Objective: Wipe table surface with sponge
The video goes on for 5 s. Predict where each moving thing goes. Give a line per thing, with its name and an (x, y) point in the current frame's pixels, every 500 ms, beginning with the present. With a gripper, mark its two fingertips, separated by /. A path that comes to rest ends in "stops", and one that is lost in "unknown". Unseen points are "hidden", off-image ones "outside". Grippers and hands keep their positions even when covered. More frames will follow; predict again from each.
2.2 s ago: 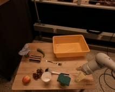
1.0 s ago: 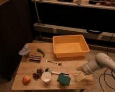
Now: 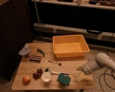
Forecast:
green scouring sponge: (64, 79) (64, 79) (64, 79) (64, 79) (64, 79) (64, 79) (64, 79) (64, 79) (64, 78) (66, 76) (68, 74)
robot's right gripper: (75, 79)/(76, 69) (75, 80)/(75, 69) (71, 83)/(71, 69) (65, 82)/(67, 69) (63, 83)/(66, 70) (63, 84)/(65, 70) (64, 84)/(66, 71) (65, 85)/(67, 71) (65, 81)/(66, 74) (67, 76)/(67, 75) (71, 72)/(71, 71)

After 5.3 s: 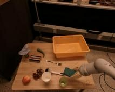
green scouring sponge: (70, 72) (69, 72) (71, 70) (72, 70) (74, 72) (78, 76) (80, 78) (83, 78) (84, 74) (85, 70) (82, 66)
robot's right gripper: (72, 71)/(72, 71) (72, 72)/(72, 71) (73, 70)/(73, 69) (74, 69)/(74, 69) (76, 71)/(76, 71) (80, 76)/(80, 75) (84, 78)/(84, 77) (86, 78)/(86, 78) (89, 74)/(90, 74) (89, 70)/(89, 70) (85, 66)/(85, 66)

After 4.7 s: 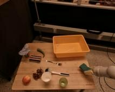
green scouring sponge: (85, 68) (80, 65) (74, 65) (73, 68) (74, 72) (75, 77) (77, 79) (79, 80) (82, 78) (84, 74) (84, 71)
robot's right gripper: (88, 68)/(88, 68) (83, 66)/(84, 65) (76, 64)/(76, 64) (71, 68)/(71, 67) (70, 73)/(70, 72) (76, 77)/(76, 76) (80, 79)/(80, 79) (83, 81)/(83, 80) (86, 78)/(86, 77) (88, 75)/(88, 75) (87, 71)/(87, 71)

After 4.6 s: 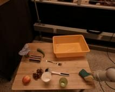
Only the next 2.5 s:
green scouring sponge: (85, 74) (84, 71) (82, 68) (79, 67) (75, 68) (72, 72)
robot's right gripper: (87, 74)/(88, 74) (87, 71)/(87, 70) (85, 68)/(85, 68) (81, 67)/(81, 67) (78, 67)/(78, 67) (75, 72)/(75, 71)

